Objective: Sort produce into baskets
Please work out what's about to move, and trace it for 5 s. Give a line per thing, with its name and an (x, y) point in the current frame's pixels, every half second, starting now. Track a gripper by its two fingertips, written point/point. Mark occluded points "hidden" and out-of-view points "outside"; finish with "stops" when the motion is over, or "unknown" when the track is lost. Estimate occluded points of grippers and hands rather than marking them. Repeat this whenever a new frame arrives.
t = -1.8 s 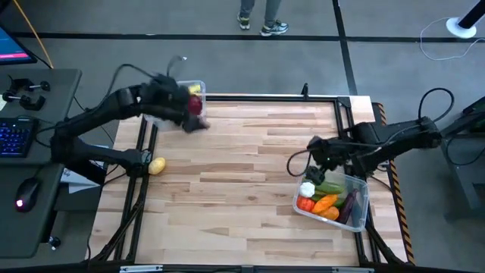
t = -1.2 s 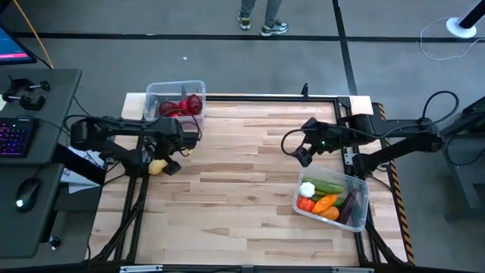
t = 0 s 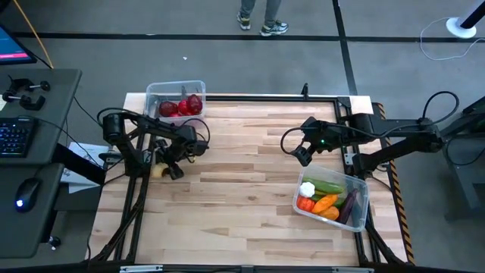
yellow lemon: (159, 169) (231, 151) (204, 100) (178, 97) (179, 103) (180, 109) stops
robot's left gripper: (157, 165)/(161, 173) (223, 152)/(226, 160) (195, 90)/(203, 97) (165, 97)/(175, 100) (170, 94)/(185, 100) (201, 95)/(216, 104) (213, 136)/(221, 141) (199, 134)/(202, 143) (192, 139)/(192, 149) stops
robot's right gripper: (291, 153)/(302, 140) (291, 152)/(302, 139) (291, 152)/(302, 140) (291, 152)/(302, 140) (291, 152)/(302, 139) (290, 146)/(303, 134) (295, 151)/(307, 138) (287, 157)/(295, 144) (289, 168)/(294, 154) (301, 169)/(303, 156) (299, 157)/(302, 147)

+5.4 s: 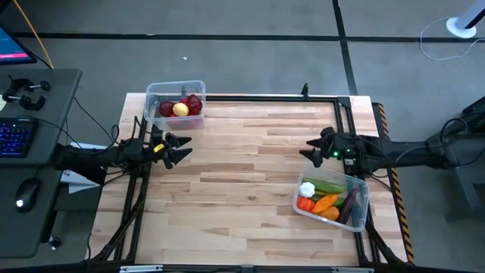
clear plastic basket of vegetables: (331, 199) (331, 199) (333, 205) (333, 208) (333, 212) stops
robot's right gripper: (299, 151)/(306, 143) (300, 160)/(306, 152) (302, 175)/(302, 165) (309, 191)/(306, 181) (305, 183)/(299, 170) (309, 163)/(302, 146) (310, 163)/(303, 146) (296, 155)/(299, 142) (298, 168)/(298, 153) (297, 164)/(299, 153) (297, 164)/(299, 153)

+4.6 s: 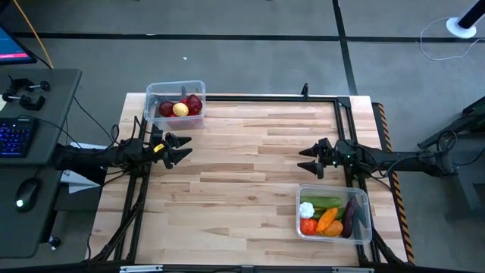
robot's right gripper: (297, 164)/(299, 153) (299, 163)/(299, 152) (307, 158)/(304, 146) (306, 159)/(303, 148) (306, 163)/(303, 151) (304, 167)/(304, 147) stops

